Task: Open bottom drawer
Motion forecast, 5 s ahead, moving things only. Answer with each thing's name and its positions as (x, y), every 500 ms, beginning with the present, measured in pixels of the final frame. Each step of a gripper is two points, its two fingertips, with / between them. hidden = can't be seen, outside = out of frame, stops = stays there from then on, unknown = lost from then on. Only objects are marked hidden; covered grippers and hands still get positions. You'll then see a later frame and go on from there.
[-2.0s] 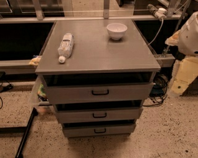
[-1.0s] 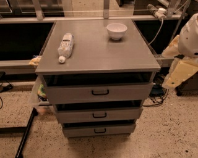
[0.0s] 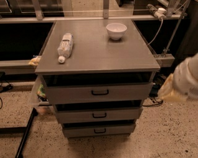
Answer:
robot gripper with yellow fingers: (158, 94)/(160, 98) (149, 111)/(151, 114) (140, 128)/(142, 131) (140, 129)/(141, 133) (135, 131)/(136, 134) (129, 133)/(130, 135) (125, 135)/(125, 138) (125, 137)/(125, 140) (123, 136)/(123, 143) (122, 135)/(121, 146) (122, 129)/(121, 153)

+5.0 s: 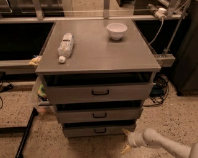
robot gripper with yellow fingers: (122, 129)/(121, 153) (121, 126)/(119, 154) (118, 125)/(116, 152) (117, 123)/(115, 150) (116, 122)/(115, 148) (115, 121)/(115, 148) (114, 121)/(114, 147) (114, 121)/(114, 147) (114, 121)/(114, 148) (114, 123)/(115, 149) (115, 125)/(117, 151)

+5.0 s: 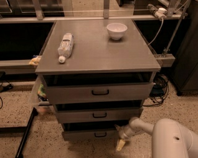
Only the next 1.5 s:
gray drawer with black handle: (99, 131) (100, 133) (100, 134) (100, 135)
robot gripper with yellow fingers: (115, 125)/(117, 151) (116, 128)/(119, 154) (116, 129)/(119, 155) (118, 132)/(122, 157)

